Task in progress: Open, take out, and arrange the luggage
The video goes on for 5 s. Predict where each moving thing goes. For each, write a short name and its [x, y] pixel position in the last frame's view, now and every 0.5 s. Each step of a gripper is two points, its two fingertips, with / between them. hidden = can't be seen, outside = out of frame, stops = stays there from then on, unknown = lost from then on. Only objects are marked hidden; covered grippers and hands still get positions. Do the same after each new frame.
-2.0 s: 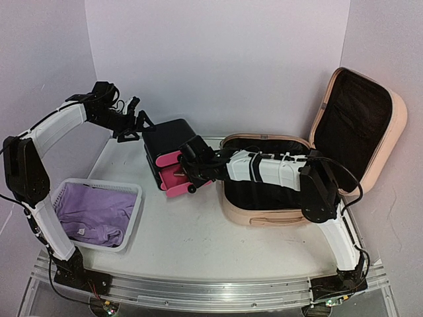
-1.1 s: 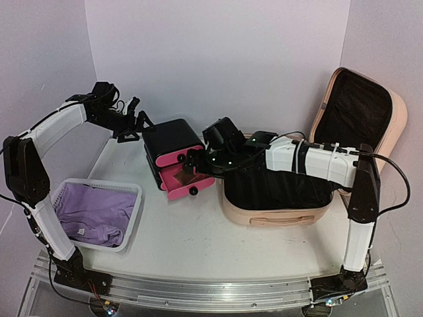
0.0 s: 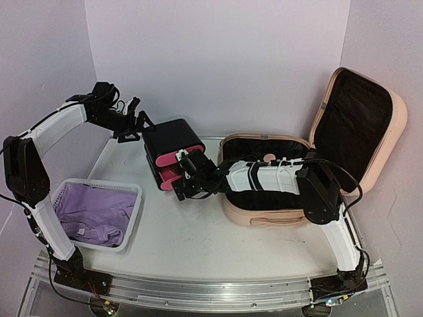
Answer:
pink middle drawer: [180, 169] [177, 161] stops
robot's right gripper: [177, 189]/[200, 177] [171, 173]/[194, 164] [171, 171]/[195, 164] [179, 189]/[200, 180] [180, 181]/[194, 177] [178, 190]/[196, 181] [185, 208]/[189, 188] [179, 192]/[180, 178] [179, 185]/[180, 175] [185, 191]/[185, 179] [183, 185]/[183, 177]

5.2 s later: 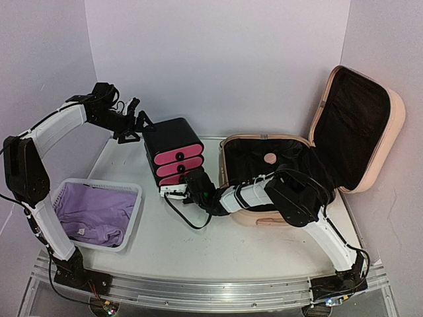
pink bottom drawer: [176, 170] [180, 174] [187, 183] [189, 189] stops
robot's right gripper: [183, 185]/[184, 178] [188, 186]/[188, 179] [194, 197]/[194, 191] [194, 207]/[194, 201] [199, 226]/[198, 202] [222, 155]/[244, 138] [270, 162]/[291, 158] [267, 164]/[282, 160] [264, 160]/[279, 157] [266, 158]/[277, 155] [269, 149]/[281, 147]

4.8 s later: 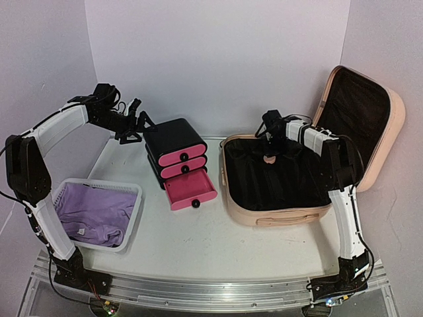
robot's right gripper: [270, 155]/[278, 154] [266, 150]/[281, 147] [265, 160]/[279, 154] [268, 158]/[279, 153] [271, 158]/[279, 155] [271, 160]/[286, 158] [277, 157]/[285, 161] [276, 159]/[287, 165] [272, 155]/[282, 163] [271, 154]/[279, 162] [268, 156]/[274, 163]

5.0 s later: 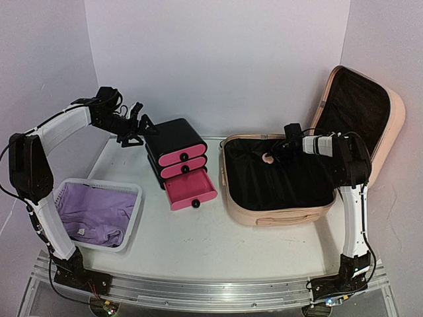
pink bottom drawer: [189, 189] [189, 189] [189, 189] [189, 189] [189, 189] [189, 189] [188, 189] [188, 189] [188, 189] [184, 181] [179, 172]
round peach powder puff: [268, 158] [269, 156] [272, 151] [235, 158] [195, 177] [183, 191] [184, 191] [184, 193] [186, 197] hidden hidden
robot's right gripper: [268, 156]/[274, 163] [270, 156]/[273, 160] [276, 149]/[278, 152] [243, 149]/[246, 152] [189, 180]/[193, 180] [185, 191]/[189, 191] [187, 192]/[200, 189] [195, 211]/[203, 194] [203, 241]/[199, 221] [190, 223]/[189, 199] [179, 204]/[182, 181]

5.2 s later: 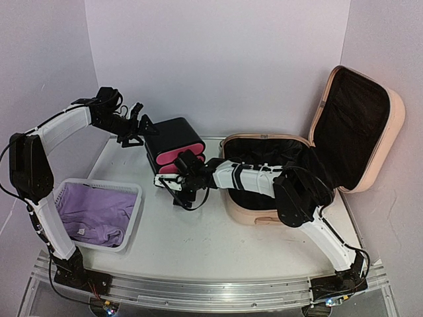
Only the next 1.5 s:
robot's left gripper: [144, 143]/[159, 133] [144, 143]/[159, 133] [142, 143]/[157, 134] [84, 71]/[103, 68]
robot's right gripper: [178, 203]/[181, 179] [174, 202]/[179, 180] [218, 166]/[238, 145] [339, 136]/[367, 133]

